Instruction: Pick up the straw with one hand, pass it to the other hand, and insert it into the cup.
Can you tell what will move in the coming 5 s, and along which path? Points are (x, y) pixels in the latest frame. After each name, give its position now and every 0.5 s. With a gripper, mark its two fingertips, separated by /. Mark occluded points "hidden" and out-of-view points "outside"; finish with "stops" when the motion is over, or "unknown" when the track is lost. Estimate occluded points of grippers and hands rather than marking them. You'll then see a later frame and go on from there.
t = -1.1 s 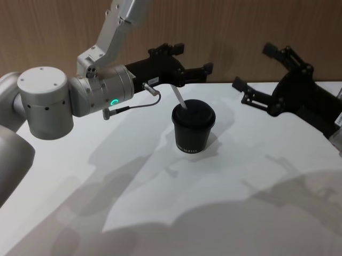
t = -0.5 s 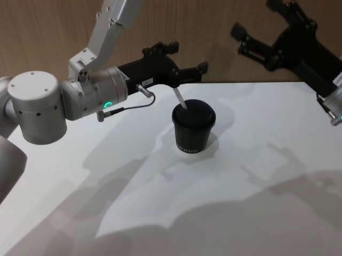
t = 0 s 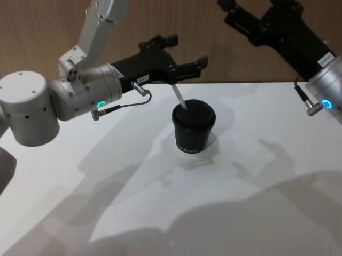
robot's left gripper: (178, 38)/(206, 59) (175, 27)/(204, 49) (180, 21)/(210, 43) (183, 22)/(212, 44) stops
robot's right gripper: outside outside outside outside outside outside outside outside outside (217, 10)/(249, 4) (220, 22)/(251, 17)

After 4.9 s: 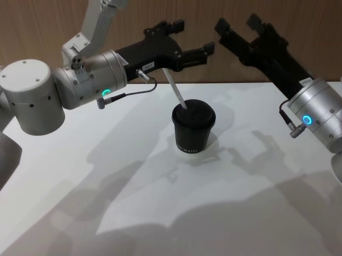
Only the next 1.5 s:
robot's right gripper: (220, 20)/(251, 15) (220, 26)/(252, 21) stops

